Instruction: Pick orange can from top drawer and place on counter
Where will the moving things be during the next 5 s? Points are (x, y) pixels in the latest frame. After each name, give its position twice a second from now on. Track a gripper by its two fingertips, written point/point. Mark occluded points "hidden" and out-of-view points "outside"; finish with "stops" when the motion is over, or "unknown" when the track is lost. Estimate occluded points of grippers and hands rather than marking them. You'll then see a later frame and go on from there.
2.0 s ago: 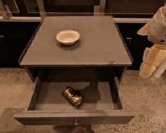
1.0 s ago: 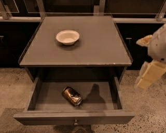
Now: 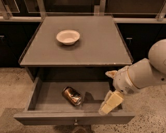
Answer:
robot gripper: (100, 113)/(106, 74) (89, 116)/(98, 78) (77, 112)/(88, 77) (72, 108)/(85, 75) (71, 107)/(87, 77) (68, 104)/(86, 75) (68, 104)/(87, 75) (68, 105)/(88, 78) (65, 104)/(86, 79) (60, 105)/(80, 79) (56, 106)/(77, 80)

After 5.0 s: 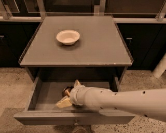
orange can: (72, 96) (72, 96) (72, 96) (72, 96) (72, 96) (71, 97) (71, 97) (68, 96) (59, 98) (55, 102) (57, 102)
robot gripper: (56, 106)/(77, 80) (57, 107)/(76, 81) (58, 108)/(76, 81) (59, 108)/(76, 83) (60, 107)/(74, 85) (62, 103)/(71, 88) (62, 102)/(71, 89) (60, 101)/(68, 88) (53, 105)/(57, 90) (50, 110)/(53, 92) (52, 111)/(56, 92)

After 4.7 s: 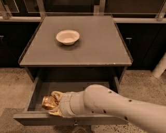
orange can: (54, 103) (59, 102) (62, 91) (63, 76) (64, 61) (76, 59) (88, 56) (100, 54) (101, 52) (97, 49) (95, 48)
robot gripper: (49, 112)/(52, 93) (54, 110)/(57, 92) (56, 100)/(59, 81) (58, 85)/(58, 65) (59, 71)/(58, 50) (71, 68)/(70, 48) (83, 66)/(82, 46) (95, 63)/(95, 45) (96, 61)/(96, 43) (93, 57)/(93, 41) (91, 56)/(91, 40)

